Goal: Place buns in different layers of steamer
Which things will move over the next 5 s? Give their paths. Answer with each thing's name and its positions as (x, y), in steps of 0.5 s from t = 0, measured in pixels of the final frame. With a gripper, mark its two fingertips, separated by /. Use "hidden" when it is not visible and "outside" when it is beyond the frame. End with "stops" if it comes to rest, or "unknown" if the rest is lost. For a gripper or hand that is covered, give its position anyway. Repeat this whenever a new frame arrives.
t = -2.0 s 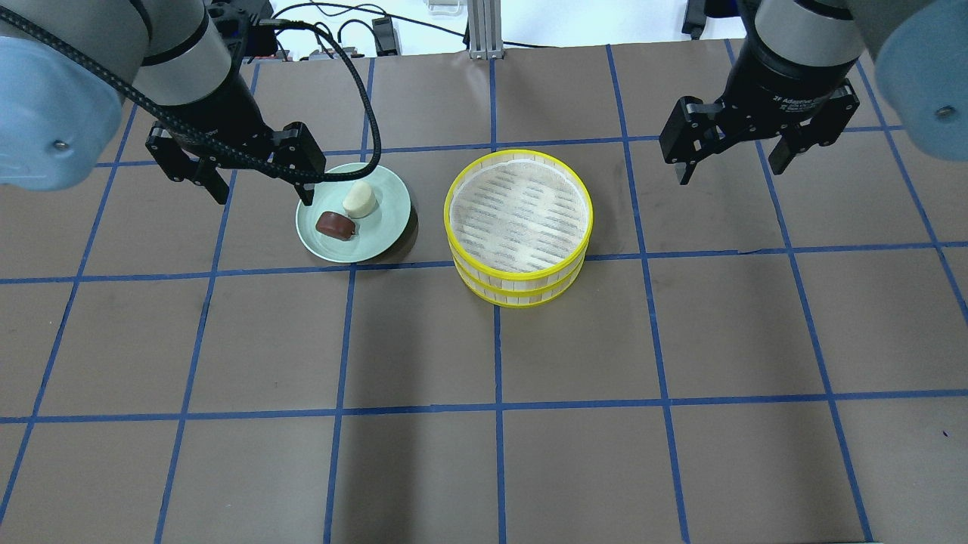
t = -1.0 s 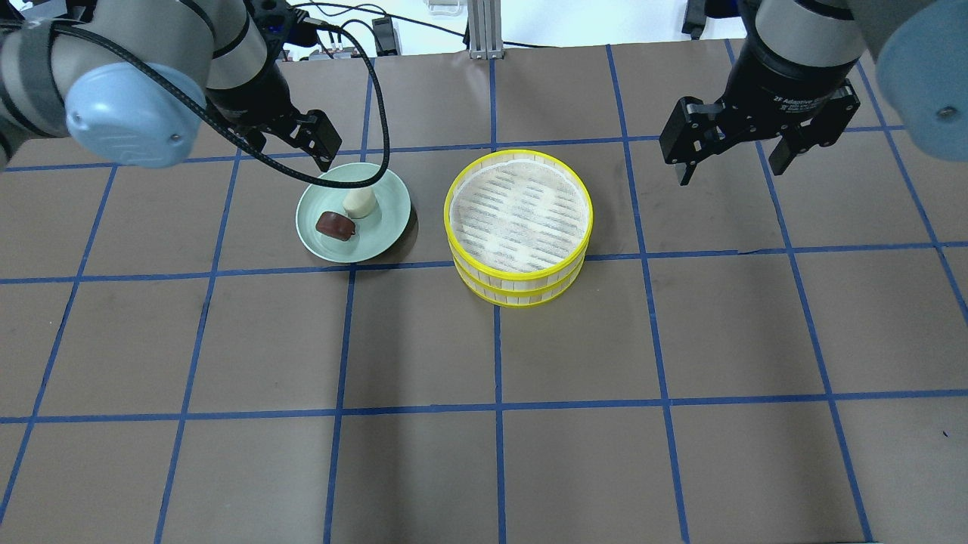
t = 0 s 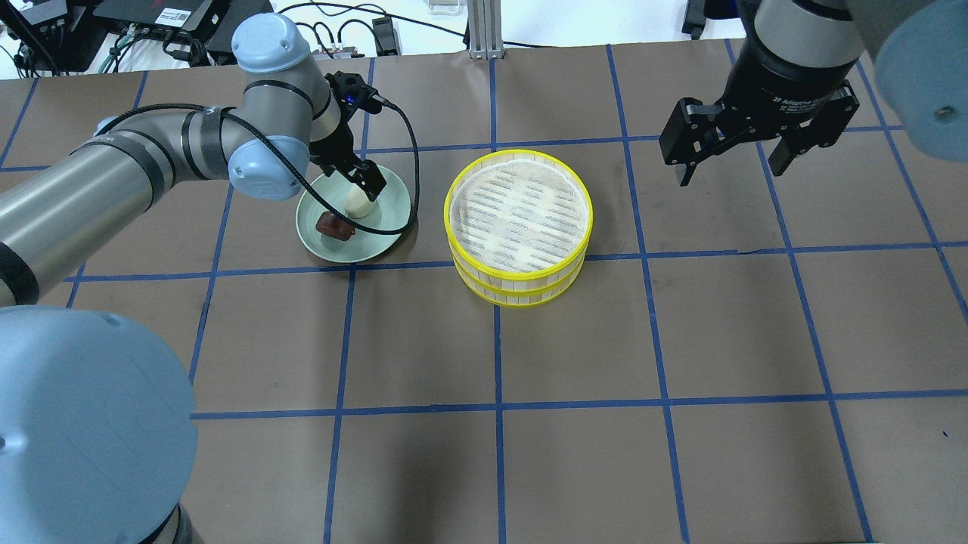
robot's left gripper: (333, 174)/(374, 195) (340, 200)/(379, 220) (344, 198)/(382, 219) (348, 201)/(382, 219) (363, 201)/(378, 209) (364, 187)/(369, 190) (359, 181)/(365, 183) (368, 181)/(374, 184) (375, 186)/(380, 187) (377, 195)/(382, 197) (378, 195)/(383, 197)
robot's right gripper: (684, 177)/(770, 169) (684, 176)/(770, 168) (685, 177)/(771, 168) (685, 177)/(771, 168) (685, 177)/(771, 169) (685, 176)/(772, 168) (686, 176)/(772, 168) (687, 177)/(773, 168) (659, 181)/(740, 175) (577, 184)/(644, 180) (568, 200)/(626, 195)

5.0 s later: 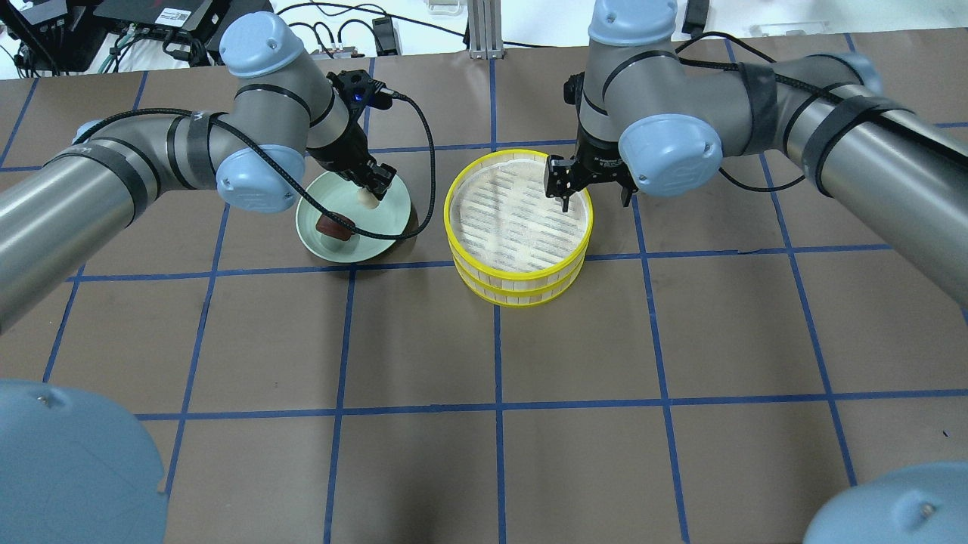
white bun: (369, 196) (371, 198) (371, 198) (372, 198) (380, 195) (436, 193) hidden hidden hidden hidden (569, 224)
yellow-rimmed steamer layer: (519, 221) (519, 220) (529, 208) (539, 196) (618, 174) (705, 163) (737, 191) (737, 195) (738, 199) (737, 200) (718, 200)
robot's left gripper: (378, 194)/(383, 196) (379, 195)/(384, 197) (379, 196)/(384, 198) (380, 197)/(385, 198) (387, 193)/(392, 194) (449, 191)/(455, 192) (496, 206)/(507, 207) (494, 213)/(531, 218) (485, 209)/(535, 216) (483, 210)/(534, 215) (433, 185)/(484, 197)
robot's right gripper: (568, 202)/(625, 198) (570, 218)/(619, 214) (588, 217)/(598, 216) (601, 197)/(607, 197) (700, 173)/(707, 173) (803, 160)/(811, 160) (840, 182)/(849, 182) (843, 189)/(852, 188) (842, 191)/(851, 190) (842, 191)/(851, 191) (826, 194)/(835, 194)

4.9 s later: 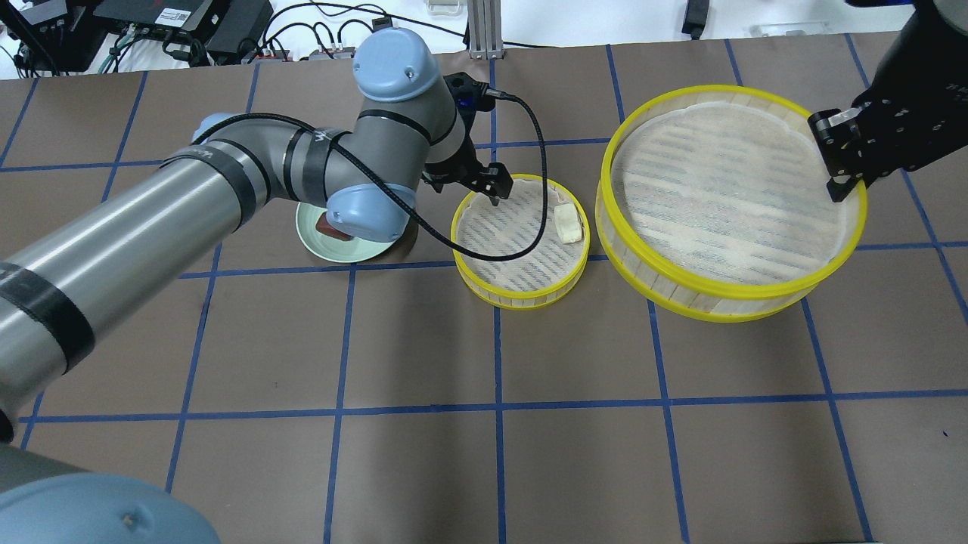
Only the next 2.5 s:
yellow-rimmed steamer layer: (731, 202) (645, 190) (560, 189) (535, 210) (522, 218) (519, 216)
robot's left gripper: (446, 190)/(499, 200) (360, 169)/(406, 190) (322, 190)/(361, 218) (317, 208)/(353, 237) (321, 217)/(356, 244) (332, 225)/(349, 238)
robot's right gripper: (835, 194)/(843, 193) (737, 181)/(744, 180) (630, 177)/(636, 176) (599, 205)/(605, 204) (595, 210)/(600, 210) (590, 208)/(595, 208)

